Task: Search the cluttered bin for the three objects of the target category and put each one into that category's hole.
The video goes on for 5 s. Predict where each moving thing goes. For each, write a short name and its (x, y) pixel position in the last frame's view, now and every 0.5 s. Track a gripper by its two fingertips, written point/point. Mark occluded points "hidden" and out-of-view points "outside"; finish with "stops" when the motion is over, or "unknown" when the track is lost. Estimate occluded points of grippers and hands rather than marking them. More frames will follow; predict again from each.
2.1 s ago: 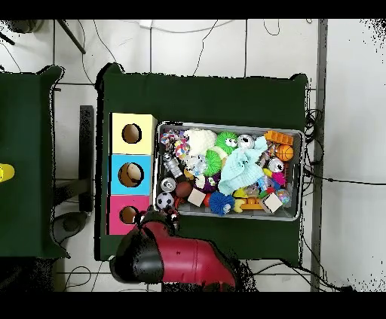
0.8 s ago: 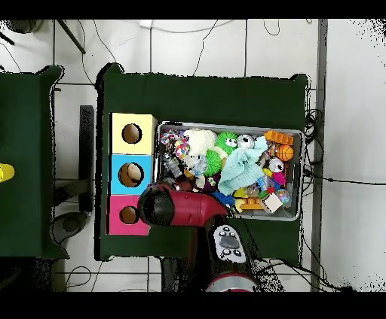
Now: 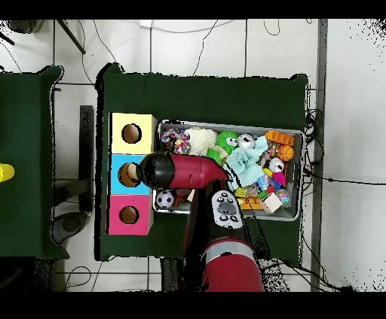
gripper: (161, 165)/(172, 164) (161, 164)/(172, 163) (161, 163)/(173, 162) (162, 163)/(173, 161) (162, 163)/(173, 161) (163, 152)/(174, 150) (163, 131)/(176, 130) (163, 121)/(176, 119) (177, 118)/(189, 118) (180, 124)/(192, 124) (179, 125)/(191, 125)

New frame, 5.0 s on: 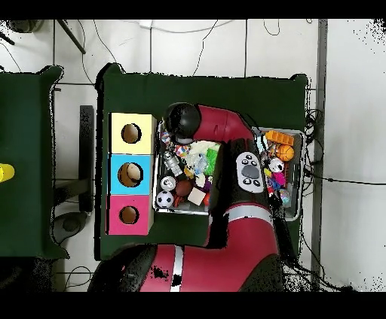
gripper: (179, 125)/(191, 125) (178, 126)/(190, 126) (177, 129)/(189, 128) (177, 130)/(189, 130) (177, 131)/(189, 130) (178, 132)/(189, 131) (175, 137)/(187, 137) (170, 142)/(181, 141) (171, 141)/(182, 140) (173, 140)/(181, 140) (176, 138)/(176, 138)

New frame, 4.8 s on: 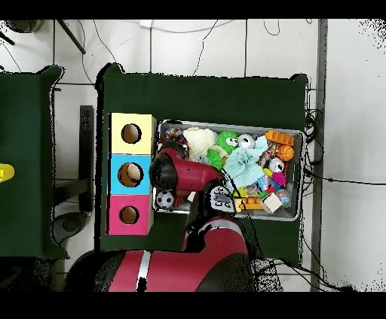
multicoloured crumpled wrapper: (172, 138) (173, 138) (171, 141) (164, 140) (165, 135) (159, 134) (142, 138) (135, 141) (132, 139) (128, 133) (124, 128)
gripper: (176, 138)/(176, 138) (175, 138)/(175, 138) (170, 145)/(170, 145) (165, 145)/(165, 145) (168, 139)/(168, 139) (160, 140)/(160, 140) (144, 146)/(144, 146) (137, 150)/(137, 150) (133, 145)/(133, 145) (129, 138)/(129, 138) (126, 130)/(126, 130)

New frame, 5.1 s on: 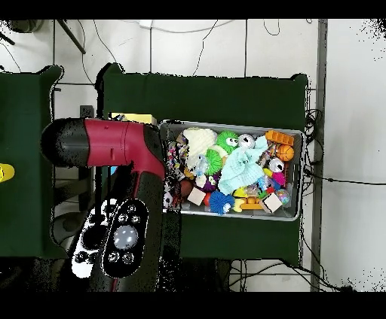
multicoloured crumpled wrapper: (124, 127) (125, 127) (127, 125) (128, 124) (131, 121) (136, 118) (139, 112) (138, 112) (131, 110) (126, 115) (125, 123)
gripper: (126, 129)/(126, 129) (129, 130)/(129, 130) (131, 127)/(131, 127) (133, 125)/(133, 125) (136, 123)/(136, 123) (138, 118)/(138, 118) (145, 107)/(145, 107) (145, 109)/(145, 109) (140, 112)/(140, 112) (132, 124)/(132, 124) (135, 132)/(135, 132)

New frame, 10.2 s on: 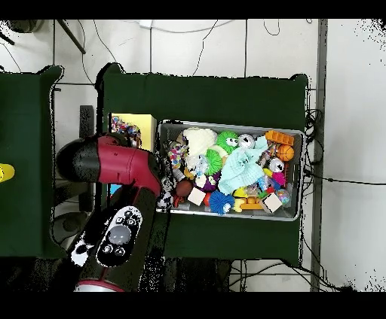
multicoloured crumpled wrapper: (125, 129) (126, 129) (127, 129) (127, 129) (127, 129) (127, 129) (127, 128) (128, 125) (128, 123) stops
gripper: (130, 136)/(139, 138) (122, 138)/(135, 140) (113, 132)/(127, 134) (112, 130)/(125, 132) (114, 132)/(127, 133) (114, 132)/(127, 134) (120, 129)/(133, 131) (130, 124)/(143, 126) (131, 123)/(144, 125) (131, 121)/(143, 123) (132, 119)/(144, 121)

